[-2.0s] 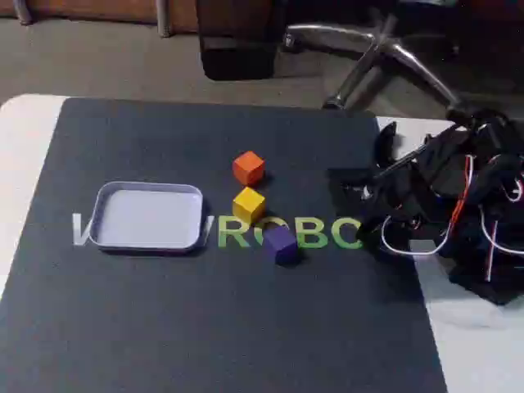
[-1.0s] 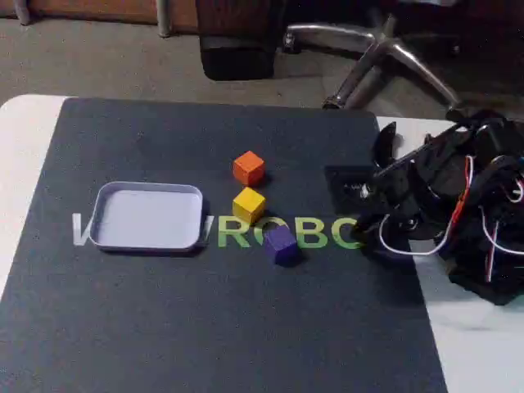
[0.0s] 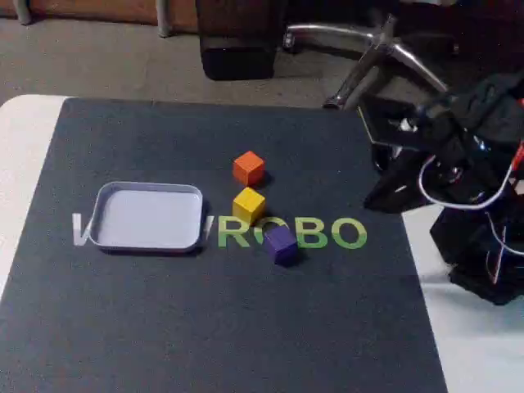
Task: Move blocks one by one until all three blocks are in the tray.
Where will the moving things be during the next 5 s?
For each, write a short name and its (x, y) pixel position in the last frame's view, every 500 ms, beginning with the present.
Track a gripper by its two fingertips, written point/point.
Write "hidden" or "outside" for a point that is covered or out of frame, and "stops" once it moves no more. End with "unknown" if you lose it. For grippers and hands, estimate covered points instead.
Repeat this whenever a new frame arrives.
purple cube: (280, 245) (280, 245) (280, 245) (280, 245) (280, 245) (280, 245) (280, 245) (280, 245) (279, 245) (276, 242) (240, 226)
gripper: (370, 209)/(370, 210) (343, 201)/(343, 202) (308, 208)/(307, 208) (300, 216)/(300, 218) (296, 233)/(294, 239) (280, 234)/(276, 243) (288, 226)/(279, 245) (292, 231)/(280, 260) (286, 235)/(272, 264) (284, 235)/(271, 261) (264, 233)/(255, 247)

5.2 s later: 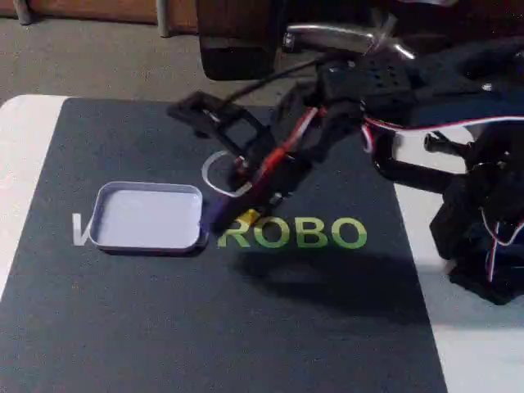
purple cube: (217, 216) (192, 218) (168, 219) (143, 221) stops
gripper: (229, 218)/(218, 231) (180, 206)/(164, 215) (172, 211)/(155, 221) (183, 211)/(160, 226) (234, 164)/(233, 165) (255, 178)/(255, 179) (258, 182)/(257, 184) (263, 185)/(252, 210) (261, 191)/(243, 212) (259, 204)/(241, 225) (247, 207)/(236, 220)

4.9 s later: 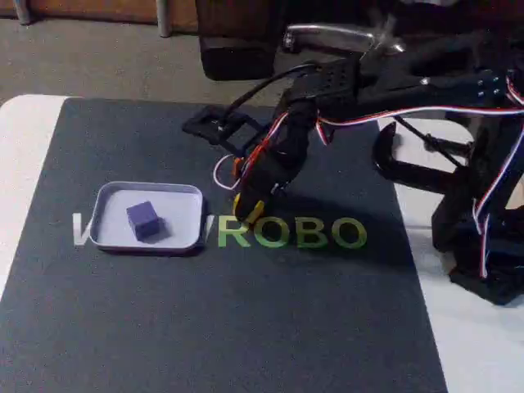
yellow cube: (249, 207) (226, 212) (173, 215) (174, 223) (174, 228) stops
gripper: (251, 207)/(239, 221) (227, 211)/(215, 223) (175, 214)/(160, 225) (172, 213)/(158, 224) (185, 212)/(152, 241) (220, 158)/(219, 159) (232, 152)/(232, 153) (245, 144)/(245, 145) (257, 148)/(257, 148) (253, 150)/(243, 164) (260, 153)/(246, 174)

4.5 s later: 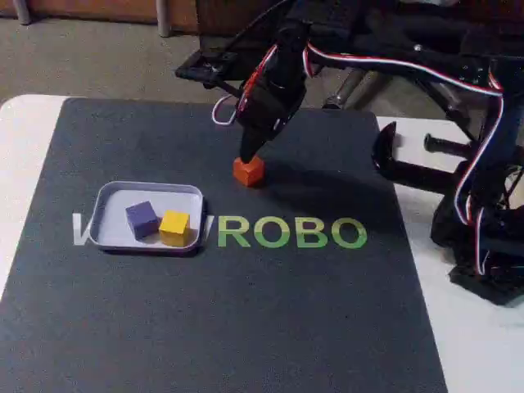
orange cube: (249, 169) (248, 170) (248, 171) (243, 173) (224, 179) (205, 185) (188, 184) (172, 180) (164, 198) stops
gripper: (253, 150)/(243, 164) (260, 153)/(246, 174) (257, 160)/(243, 181) (250, 169)/(236, 190) (246, 170)/(237, 181) (209, 184)/(197, 196) (167, 187)/(152, 197) (170, 179)/(156, 189) (178, 180)/(152, 200) (206, 158)/(205, 159) (243, 124)/(242, 125)

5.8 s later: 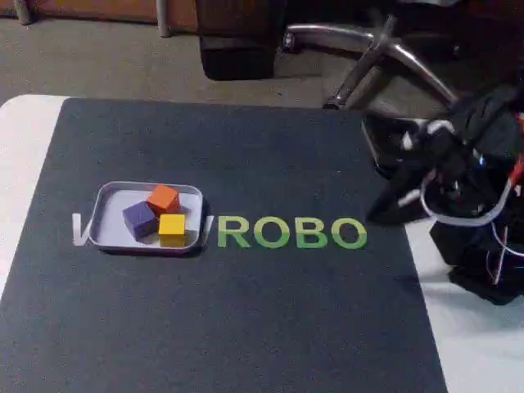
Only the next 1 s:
gripper: (373, 219)/(373, 220) (369, 262)/(369, 263) (368, 262)/(369, 262)

